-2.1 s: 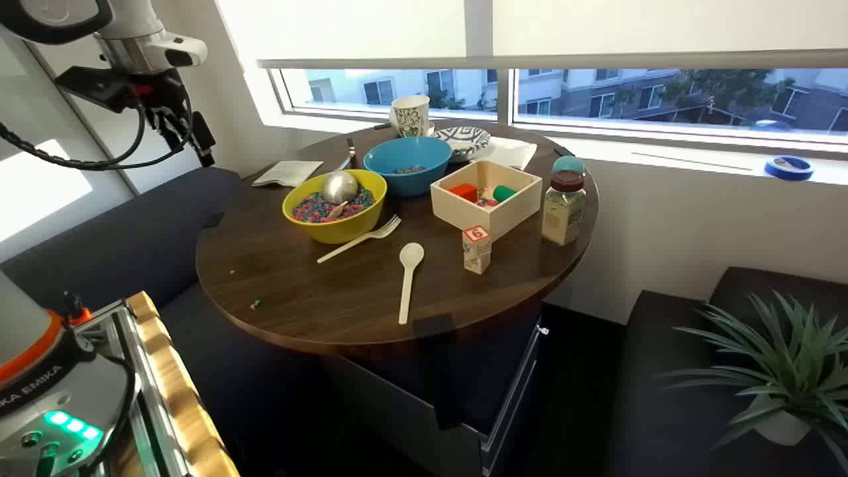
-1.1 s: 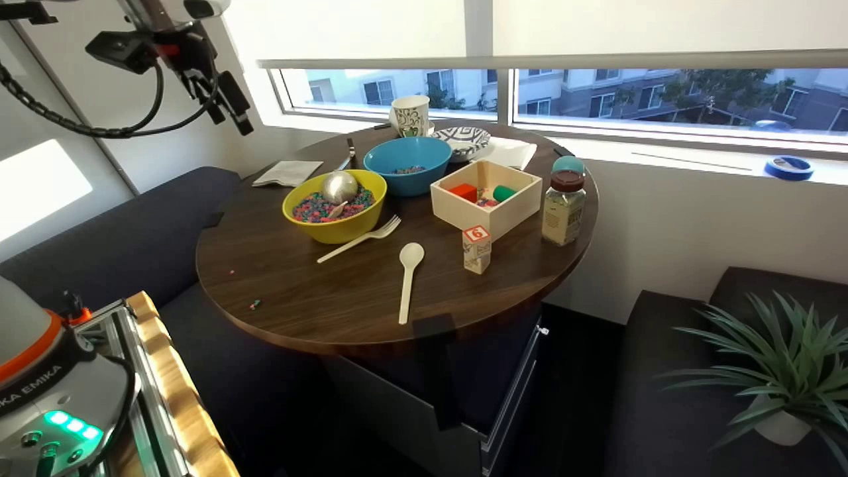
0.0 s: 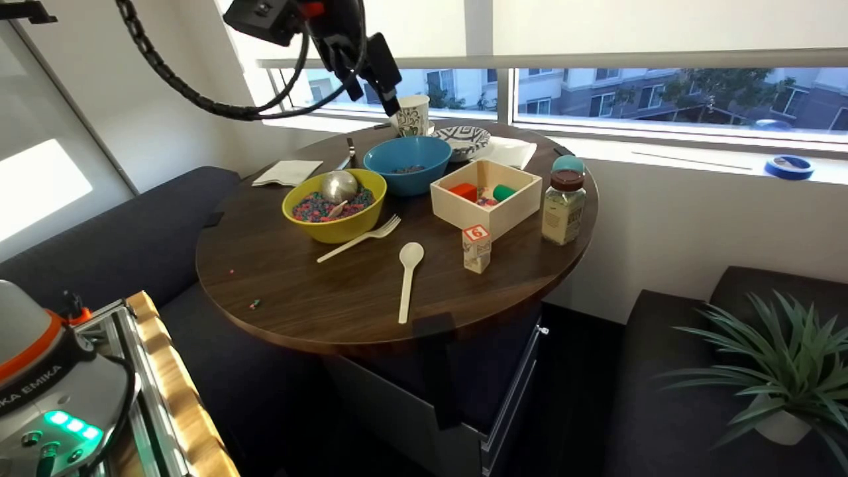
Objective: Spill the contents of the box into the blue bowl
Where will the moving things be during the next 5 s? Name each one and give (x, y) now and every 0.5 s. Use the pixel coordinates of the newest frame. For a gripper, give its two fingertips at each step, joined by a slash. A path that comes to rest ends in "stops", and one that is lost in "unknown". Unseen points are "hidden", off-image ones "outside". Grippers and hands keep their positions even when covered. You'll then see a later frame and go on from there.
light wooden box: (486, 197) (486, 197) (486, 197) (486, 197) (486, 197) (486, 197) (487, 199) (489, 200) (490, 199) (487, 186) (485, 176)
red block: (464, 193) (464, 193) (464, 193) (464, 193) (464, 193) (464, 193) (465, 194) (466, 195) (467, 194) (465, 180) (464, 171)
green cylinder block: (505, 195) (505, 195) (505, 195) (505, 195) (505, 195) (505, 195) (506, 195) (507, 196) (503, 196) (501, 181) (499, 171)
gripper: (392, 111)/(358, 98) (433, 154)/(402, 137) (454, 167)/(424, 147) (457, 167)/(427, 149) (478, 163)/(446, 148) (483, 177)/(460, 166) (482, 178)/(460, 167) (473, 179)/(466, 175) (473, 177)/(470, 176) (471, 153)/(468, 152) (471, 149)/(469, 148)

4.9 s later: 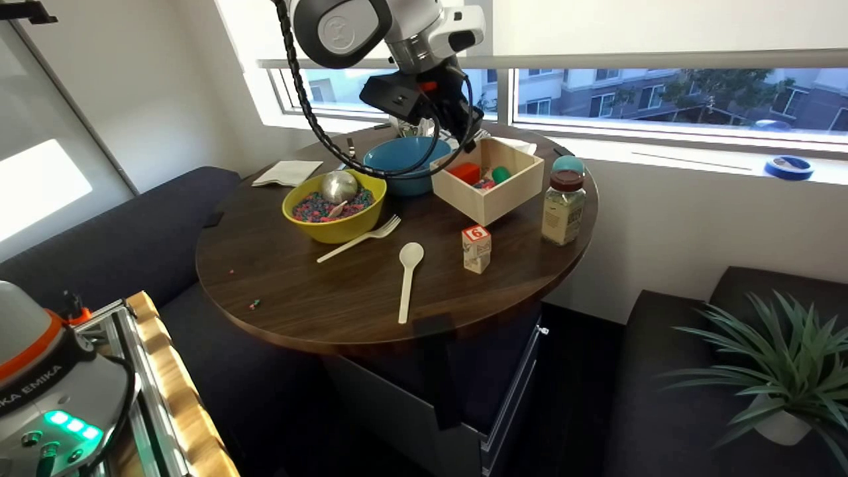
light wooden box: (486, 180) (476, 148) (455, 124) (415, 114) (388, 107) (379, 106) (372, 105) (376, 101) (378, 96) (372, 94) (367, 88)
red block: (465, 175) (456, 144) (436, 123) (407, 118) (392, 119) (381, 118) (375, 117) (380, 117) (385, 116) (381, 113) (379, 106)
green cylinder block: (501, 175) (491, 143) (469, 120) (430, 114) (408, 107) (398, 106) (392, 106) (397, 105) (401, 102) (392, 95) (388, 84)
gripper: (471, 150)/(469, 149) (467, 119)/(464, 118) (438, 96)/(436, 95) (401, 81)/(399, 80) (373, 75)/(370, 73) (363, 70)/(361, 67) (366, 59)/(363, 56) (376, 57)/(374, 53) (381, 56)/(379, 53) (364, 56)/(361, 53) (353, 36)/(350, 34)

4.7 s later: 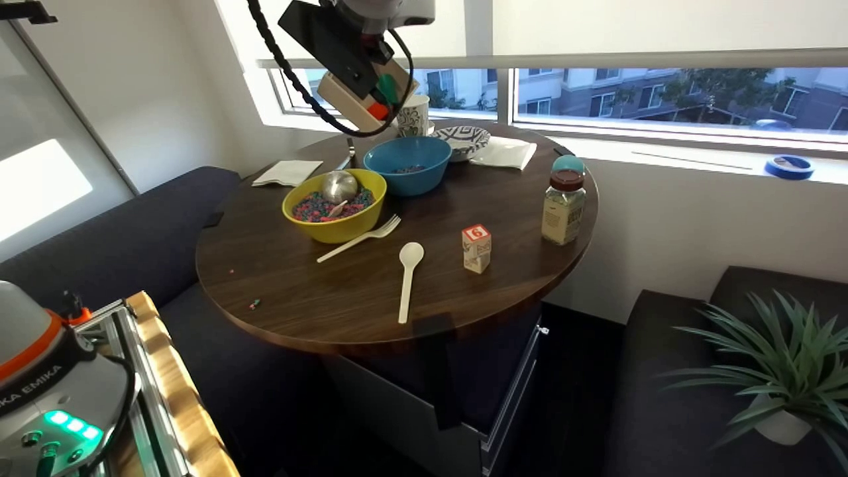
light wooden box: (367, 91) (366, 85) (367, 81) (373, 82) (378, 81) (383, 79) (390, 77) (395, 75) (399, 72) (400, 70) (394, 64)
gripper: (354, 50)/(352, 48) (355, 32)/(352, 29) (354, 35)/(351, 32) (364, 43)/(361, 40) (362, 39)/(359, 36) (367, 46)/(365, 43) (371, 43)/(368, 40) (374, 57)/(372, 54) (367, 45)/(365, 42) (369, 45)/(366, 42) (367, 38)/(365, 35)

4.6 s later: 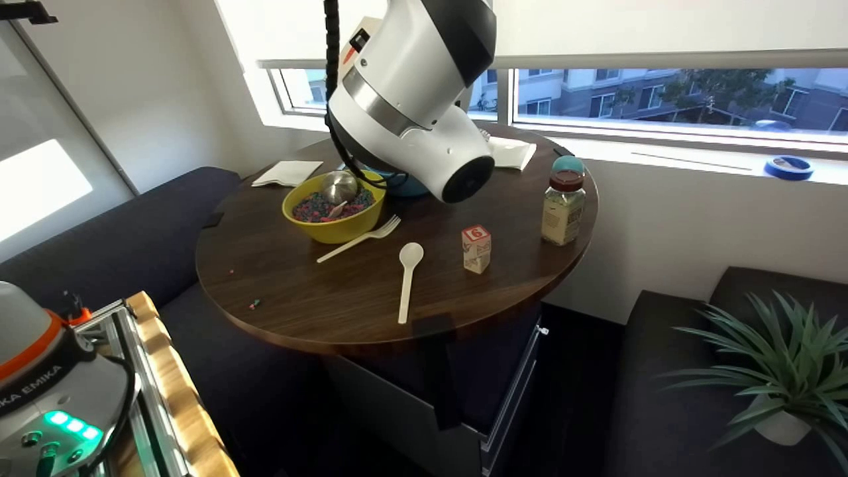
light wooden box: (400, 70) (393, 63) (385, 55) (381, 50) (383, 49) (385, 50) (387, 51) (386, 50) (381, 47) (377, 43) (378, 40)
gripper: (369, 45)/(366, 42) (368, 37)/(365, 34) (371, 36)/(368, 33) (366, 30)/(364, 27) (370, 34)/(368, 31) (372, 31)/(370, 28) (374, 34)/(371, 31) (372, 33)/(370, 30) (367, 19)/(364, 16) (366, 14)/(364, 12) (370, 13)/(367, 10)

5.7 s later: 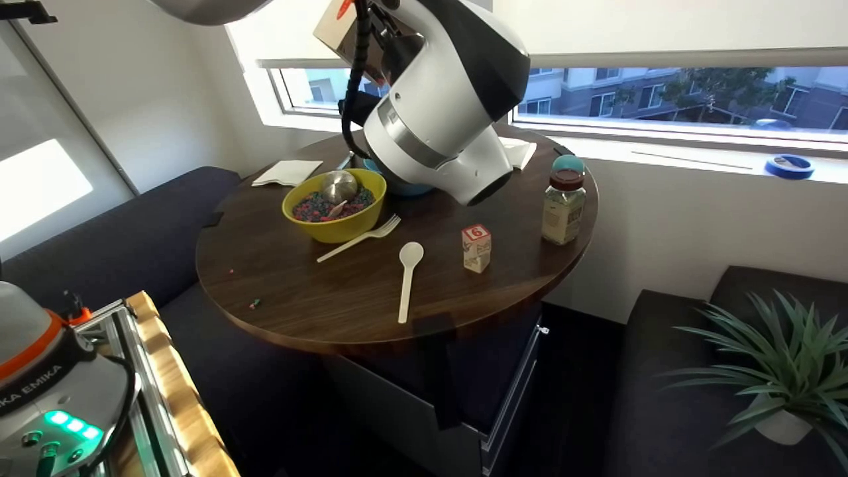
light wooden box: (375, 29) (374, 18) (375, 15) (377, 23) (380, 32) (379, 45) (403, 77) (439, 94) (491, 118) (510, 158) (503, 186)
gripper: outside outside outside outside (374, 1)/outside (359, 1)/outside (381, 43)/(378, 40) (410, 62)/(406, 60) (456, 91)/(452, 91) (473, 149)/(469, 149) (460, 168)/(456, 168)

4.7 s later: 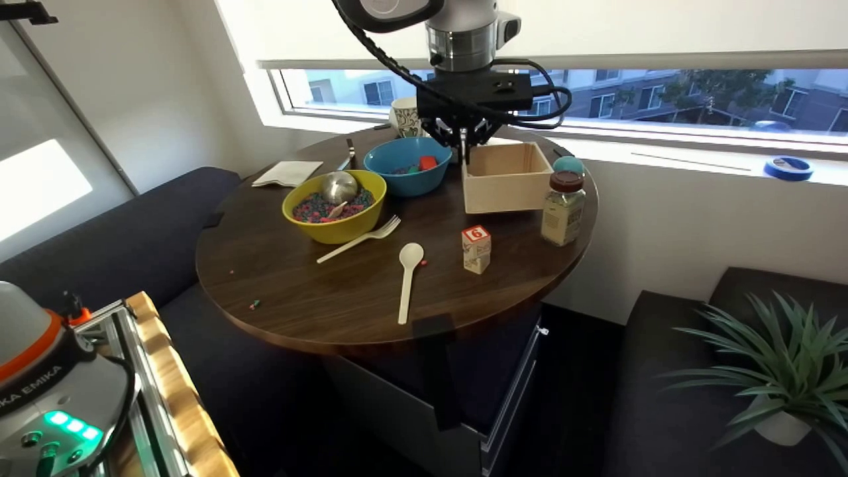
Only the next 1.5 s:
light wooden box: (507, 178) (499, 194) stops
gripper: (466, 161)/(462, 161) (460, 171)/(453, 171) (471, 134)/(435, 136) (456, 85)/(409, 85)

